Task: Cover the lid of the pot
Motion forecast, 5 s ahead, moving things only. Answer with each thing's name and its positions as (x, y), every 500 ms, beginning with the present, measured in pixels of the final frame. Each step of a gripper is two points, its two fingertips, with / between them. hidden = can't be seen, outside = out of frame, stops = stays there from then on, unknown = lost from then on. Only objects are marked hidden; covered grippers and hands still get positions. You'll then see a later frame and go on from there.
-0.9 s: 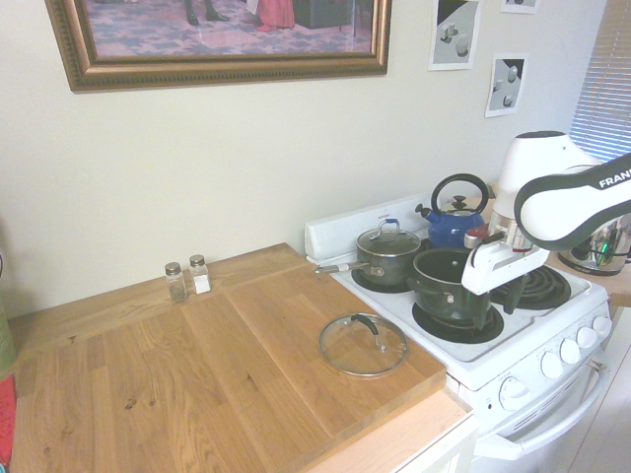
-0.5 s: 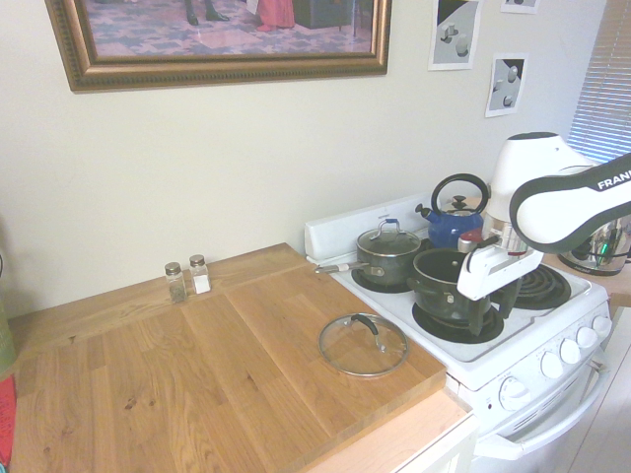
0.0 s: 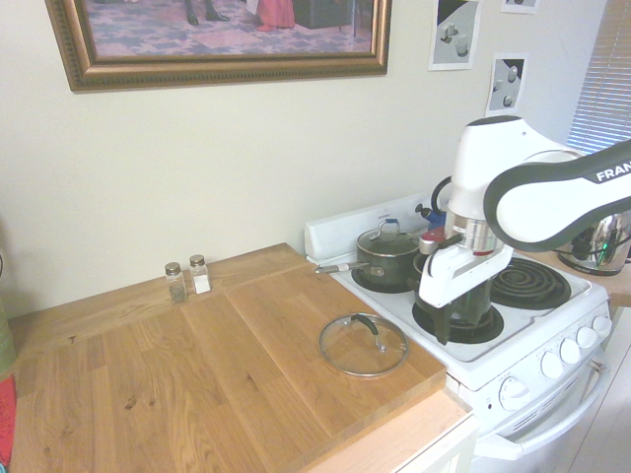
glass lid with black handle: (363, 344) (363, 344) (363, 344) (363, 344) (363, 339) (369, 306) (374, 272) (389, 244) (443, 239) (457, 248) (453, 257)
robot gripper: (443, 344)/(475, 324) (383, 349)/(414, 327) (347, 338)/(380, 318) (350, 336)/(379, 319) (358, 329)/(375, 320) (365, 295)/(379, 287) (371, 260)/(383, 254) (387, 231)/(397, 227) (441, 227)/(450, 224) (454, 236)/(463, 234) (450, 247)/(458, 245)

